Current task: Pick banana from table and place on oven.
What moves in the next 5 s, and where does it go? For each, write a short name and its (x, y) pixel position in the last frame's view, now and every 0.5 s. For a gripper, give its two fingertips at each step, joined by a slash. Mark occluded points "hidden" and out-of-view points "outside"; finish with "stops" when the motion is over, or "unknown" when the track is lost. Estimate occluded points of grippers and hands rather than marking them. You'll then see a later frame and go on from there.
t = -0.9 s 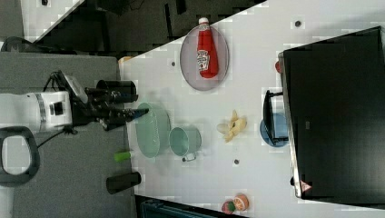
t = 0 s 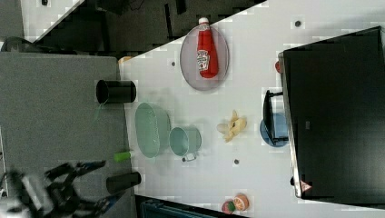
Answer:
yellow plush peeled banana: (233, 126) (233, 126) (233, 126) (233, 126) (229, 124) (222, 120) (225, 127) (228, 135) (232, 143) (260, 135) (289, 126)
black robot gripper: (105, 163)/(121, 194) (179, 136)/(193, 160) (211, 126)/(223, 145) (227, 121)/(237, 137) (232, 117)/(241, 129) (224, 113)/(233, 120) (227, 120)/(236, 128) (231, 128)/(241, 138) (235, 137)/(245, 149) (267, 130)/(277, 142) (298, 123)/(308, 135)

